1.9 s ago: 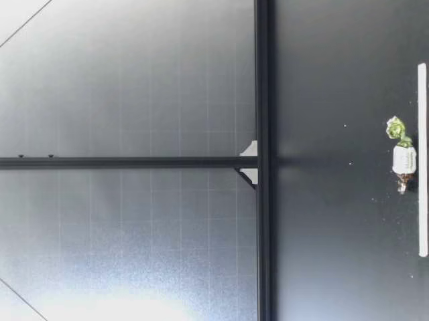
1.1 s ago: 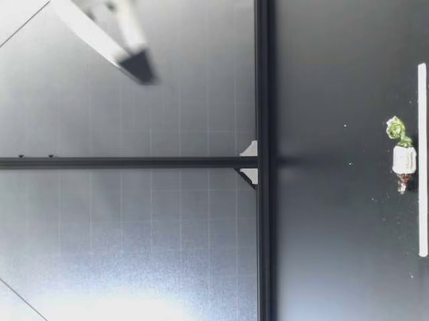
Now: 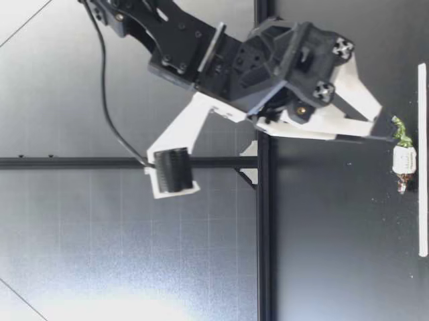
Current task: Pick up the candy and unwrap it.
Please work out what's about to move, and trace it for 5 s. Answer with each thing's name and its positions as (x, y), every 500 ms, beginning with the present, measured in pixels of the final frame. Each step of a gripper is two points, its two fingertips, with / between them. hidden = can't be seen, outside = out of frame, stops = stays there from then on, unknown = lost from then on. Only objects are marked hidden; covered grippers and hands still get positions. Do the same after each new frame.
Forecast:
green, white and copper candy wrapper: (403, 155) (403, 155) (399, 150) (284, 153) (207, 154) (183, 156) (177, 157) (172, 157) (167, 157) (159, 156) (153, 155)
robot's left gripper: outside outside outside outside (172, 248)/(176, 262) (171, 204)/(170, 207) (179, 194)/(179, 194) (170, 206)/(170, 206) (168, 209)/(168, 209) (170, 208)/(170, 208) (161, 210)/(161, 210)
robot's right gripper: (379, 130)/(339, 132) (403, 121)/(365, 124) (381, 121)/(381, 121) (262, 126)/(262, 126) (187, 120)/(187, 120) (168, 122)/(168, 122) (168, 123)/(168, 123) (160, 118)/(160, 118) (144, 114)/(144, 114) (157, 113)/(157, 113) (145, 117)/(145, 117)

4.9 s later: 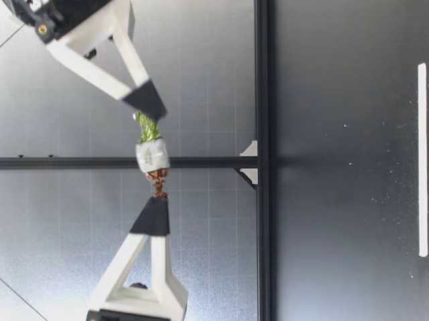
green, white and copper candy wrapper: (152, 154) (155, 159) (158, 163) (161, 167) (150, 172) (141, 175) (140, 177) (146, 181) (146, 179) (159, 179) (168, 177)
robot's left gripper: (162, 214)/(162, 214) (156, 206)/(156, 206) (144, 214)/(144, 214) (151, 223)/(151, 223) (136, 233)/(136, 233) (131, 233)/(131, 233) (129, 233)/(129, 233) (130, 235)/(130, 235) (182, 237)/(145, 244) (187, 200)/(158, 197) (206, 198)/(184, 189)
robot's right gripper: (143, 107)/(143, 107) (144, 116)/(144, 116) (150, 109)/(155, 111) (77, 107)/(77, 121) (82, 145)/(76, 151) (105, 166)/(101, 167) (115, 169)/(111, 169) (117, 167)/(117, 167) (112, 163)/(112, 164) (130, 166)/(130, 166) (133, 165)/(133, 165)

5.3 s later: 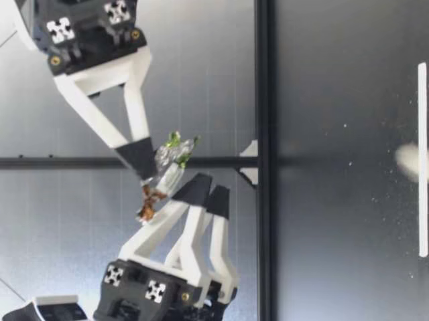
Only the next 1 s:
green, white and copper candy wrapper: (166, 175) (170, 167) (176, 161)
robot's left gripper: (221, 199)/(203, 187) (204, 228)/(195, 228) (164, 235)/(163, 235)
robot's right gripper: (132, 162)/(132, 162) (137, 154)/(137, 154) (144, 149)/(144, 149)

